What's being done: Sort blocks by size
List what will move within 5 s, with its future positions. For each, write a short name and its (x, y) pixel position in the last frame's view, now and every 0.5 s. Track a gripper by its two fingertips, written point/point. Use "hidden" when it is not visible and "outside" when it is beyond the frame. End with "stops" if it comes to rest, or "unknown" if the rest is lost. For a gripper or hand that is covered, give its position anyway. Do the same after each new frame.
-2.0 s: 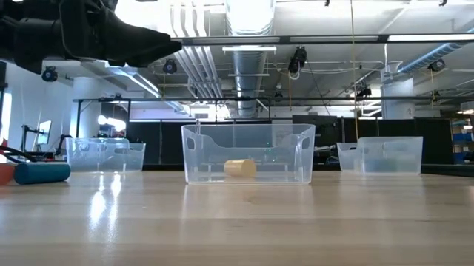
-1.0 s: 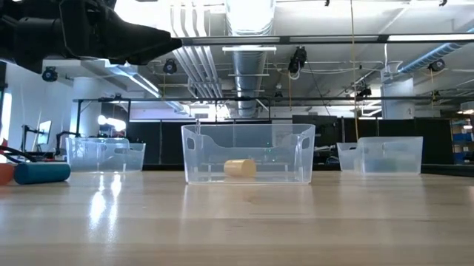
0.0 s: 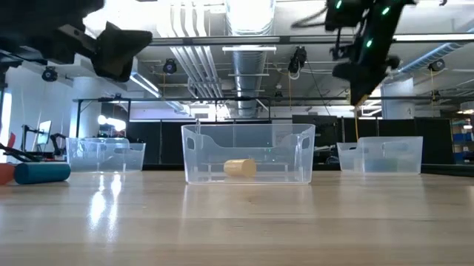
small yellow block: (360, 99) (360, 119) (361, 139) (359, 145) (359, 154) (358, 159) (357, 163) stops
left gripper: (152, 35)/(145, 36) (172, 55)/(169, 62) (193, 74)/(192, 87) (188, 72)/(189, 82) (172, 77)/(171, 82) (167, 86)/(166, 91) (167, 96)/(166, 101) (166, 106)/(165, 110) (112, 126)/(112, 119) (54, 155)/(39, 150) (36, 178)/(36, 172)
right gripper: (353, 105)/(361, 103) (354, 124)/(362, 124) (355, 144)/(364, 144) (355, 150)/(364, 150) (355, 159)/(364, 159) (347, 148)/(357, 148) (337, 132)/(348, 131) (315, 105)/(327, 106) (293, 74)/(302, 80) (311, 85)/(314, 88) (320, 87)/(324, 90)

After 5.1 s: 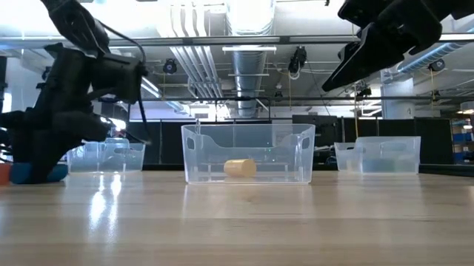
blue cylinder block: (39, 173) (94, 123) (219, 96) (224, 130) (228, 160) (229, 169) (225, 169) (221, 168) stops
large yellow cylinder block: (240, 168) (240, 168) (240, 168) (246, 168) (254, 168) (264, 168) stops
clear plastic bin: (248, 154) (248, 154) (248, 154) (253, 154) (257, 154) (261, 154) (255, 154) (250, 154) stops
left gripper: (33, 183)/(36, 177) (87, 133)/(94, 127) (213, 108)/(220, 104) (217, 142)/(225, 138) (221, 171)/(229, 167) (220, 168)/(225, 165) (206, 126)/(211, 123) (154, 86)/(160, 86) (38, 127)/(31, 125) (0, 161)/(9, 160) (0, 178)/(8, 174)
right gripper: (322, 87)/(326, 91) (326, 91)/(330, 95) (356, 97)/(384, 92) (379, 96)/(409, 94) (397, 96)/(428, 95) (393, 94)/(424, 94) (386, 91)/(418, 93) (381, 88)/(414, 92) (376, 85)/(407, 91) (379, 91)/(409, 97) (380, 94)/(409, 101)

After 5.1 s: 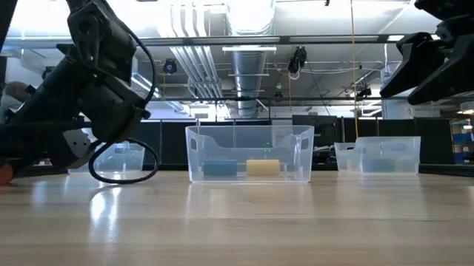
red cylinder block: (1, 174) (66, 140) (149, 117) (236, 110) (247, 133) (242, 146) (236, 158) (232, 167) stops
left gripper: (0, 182)/(7, 177) (66, 141)/(72, 137) (159, 112)/(151, 111) (244, 107)/(230, 103) (257, 133)/(242, 128) (253, 145)/(237, 141) (250, 158)/(232, 153) (250, 152)/(232, 149) (235, 91)/(218, 89) (196, 30)/(178, 24) (153, 11)/(138, 11)
right gripper: (381, 95)/(410, 101) (382, 95)/(408, 101) (382, 94)/(407, 99) (381, 92)/(405, 95) (385, 96)/(410, 99) (388, 100)/(413, 103) (388, 100)/(413, 103) (387, 100)/(414, 103) (367, 79)/(388, 81) (313, 52)/(323, 52) (248, 61)/(261, 65)

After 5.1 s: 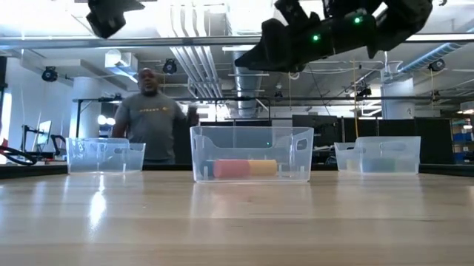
left gripper: (144, 7)/(130, 9) (144, 0)/(131, 0) (148, 24)/(138, 27) (152, 49)/(144, 54) (154, 55)/(149, 62) (155, 48)/(153, 58) (123, 39)/(131, 62) outside outside outside outside
right gripper: (235, 63)/(248, 67) (241, 70)/(248, 72) (251, 73)/(257, 75) (261, 76)/(265, 78) (268, 74)/(272, 76) (273, 68)/(277, 71) (259, 54)/(264, 57) (242, 39)/(245, 42) (237, 42)/(241, 44) stops

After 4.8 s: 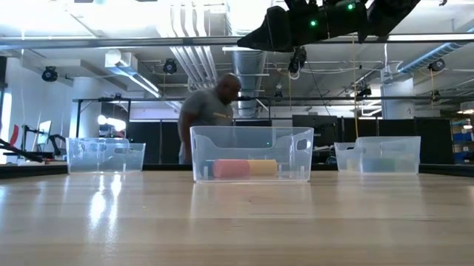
right gripper: (237, 42)/(240, 45) (237, 46)/(240, 49) (238, 48)/(241, 50) (238, 51)/(241, 53) (238, 53)/(241, 55) (239, 58)/(243, 60) (241, 64)/(245, 66) (244, 70)/(247, 72) (244, 72)/(248, 75) (246, 62)/(250, 65) (243, 22)/(252, 23)

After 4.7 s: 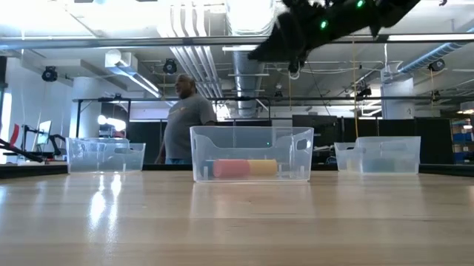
green cylinder block: hidden (84, 19) hidden hidden hidden (259, 110) (263, 137) (267, 165) (268, 168) stops
left gripper: outside (95, 10)/(107, 21) outside outside outside (141, 74)/(141, 84) (144, 77)/(143, 87) (148, 70)/(147, 82) (145, 29)/(147, 44) (108, 20)/(122, 27) outside
right gripper: (247, 55)/(251, 58) (241, 0)/(253, 0) (186, 3)/(194, 4) (155, 0)/(164, 0) (190, 41)/(196, 39) (253, 110)/(253, 105) (272, 149)/(270, 144) (275, 156)/(274, 151) (261, 83)/(266, 81) outside outside

